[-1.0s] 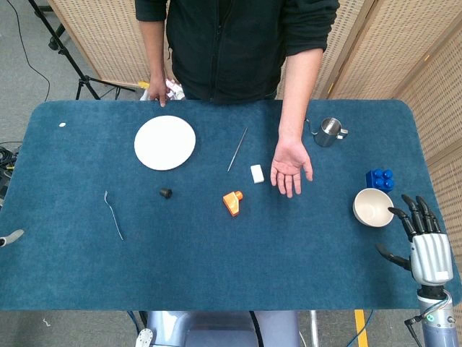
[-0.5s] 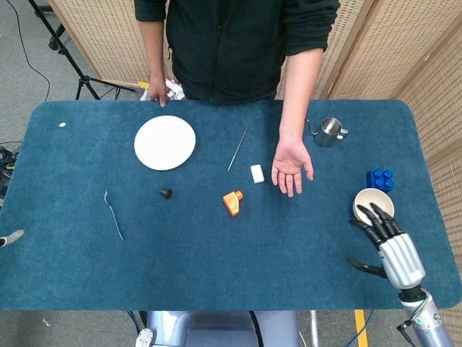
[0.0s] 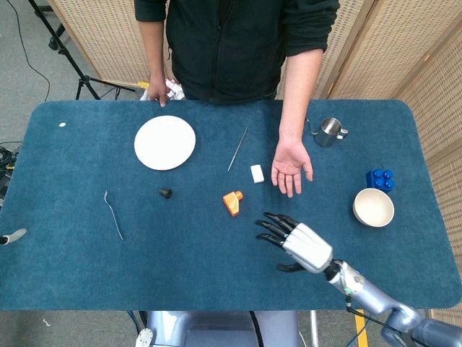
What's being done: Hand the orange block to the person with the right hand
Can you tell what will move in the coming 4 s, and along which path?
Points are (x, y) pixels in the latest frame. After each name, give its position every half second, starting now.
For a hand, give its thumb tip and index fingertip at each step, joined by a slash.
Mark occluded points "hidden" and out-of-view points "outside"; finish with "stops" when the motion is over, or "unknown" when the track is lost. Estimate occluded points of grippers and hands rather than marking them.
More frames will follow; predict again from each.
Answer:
orange block: (232, 202) (232, 202) (232, 202) (232, 205) (231, 212) (235, 207) (284, 175) (289, 172) (292, 171)
right robot hand: (276, 267)/(256, 236) (244, 243)/(221, 212) (245, 225)/(223, 192) (241, 219)/(224, 191) (237, 215)/(226, 197) (242, 210)/(232, 192) (292, 179)/(285, 160) (302, 175)/(292, 146) (325, 189)/(322, 146)
left robot hand: (26, 230)/(0, 179) (28, 230)/(0, 179) (29, 230)/(0, 179) (30, 229)/(0, 177) (30, 228)/(1, 176) (32, 229)/(15, 171) (32, 233)/(17, 173) stops

